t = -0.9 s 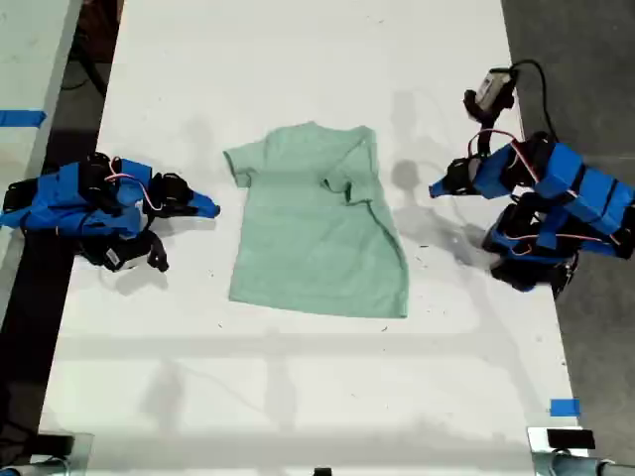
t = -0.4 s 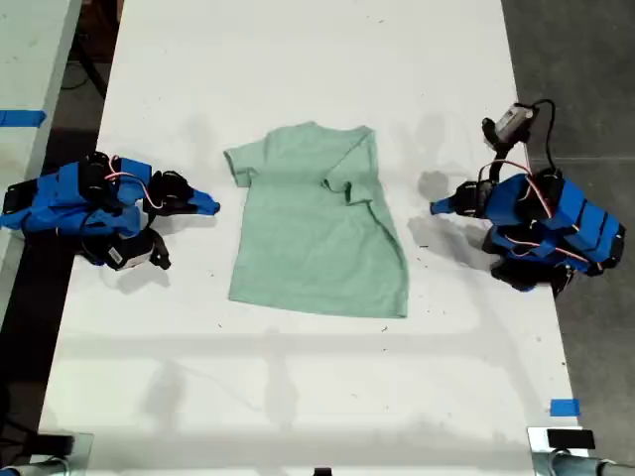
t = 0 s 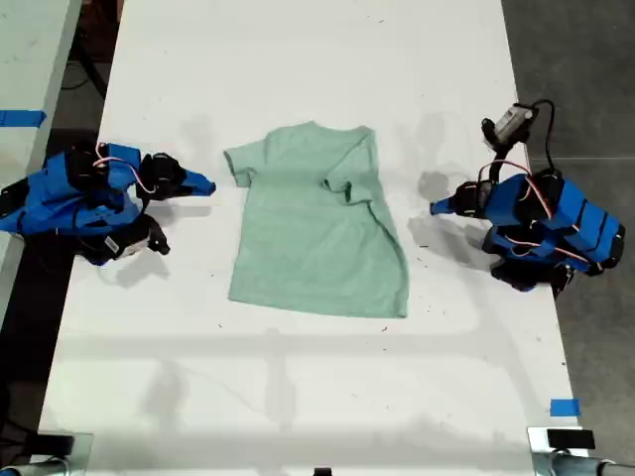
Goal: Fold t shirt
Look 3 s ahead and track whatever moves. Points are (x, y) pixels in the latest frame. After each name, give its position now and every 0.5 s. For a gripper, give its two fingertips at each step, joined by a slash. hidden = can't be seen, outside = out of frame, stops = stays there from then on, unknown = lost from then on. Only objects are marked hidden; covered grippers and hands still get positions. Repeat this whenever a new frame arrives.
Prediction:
left gripper: (215, 185)/(212, 190) (247, 143)/(221, 145) (249, 148)/(217, 149) (241, 158)/(221, 159) (234, 157)/(229, 159) (281, 153)/(277, 155) (329, 160)/(326, 164)

